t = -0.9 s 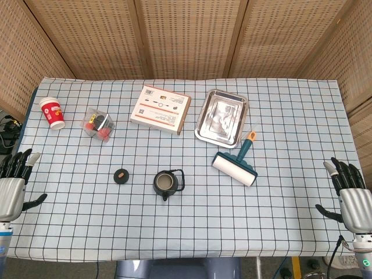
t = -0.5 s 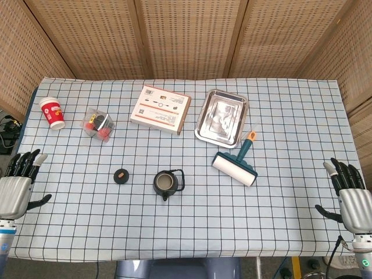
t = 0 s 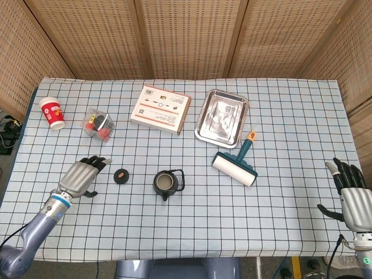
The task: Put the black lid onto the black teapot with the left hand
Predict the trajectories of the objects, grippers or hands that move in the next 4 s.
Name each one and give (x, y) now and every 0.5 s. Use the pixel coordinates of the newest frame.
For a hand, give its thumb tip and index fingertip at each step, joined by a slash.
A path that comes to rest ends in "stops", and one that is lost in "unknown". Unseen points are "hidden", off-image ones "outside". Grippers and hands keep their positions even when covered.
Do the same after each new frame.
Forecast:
black teapot lid: (121, 176) (121, 176) (121, 176) (124, 178) (147, 177) (164, 180) stops
left robot hand: (96, 193)/(111, 160) (109, 189)/(122, 163) (117, 187)/(128, 167) (123, 187)/(132, 169) (144, 186)/(155, 168) (162, 190)/(174, 171) (168, 191)/(182, 165) (157, 188)/(175, 153) (121, 169)/(135, 137)
right robot hand: (318, 205)/(326, 163) (319, 205)/(327, 163) (319, 205)/(327, 163) (319, 205)/(328, 163) (320, 204)/(329, 162) stops

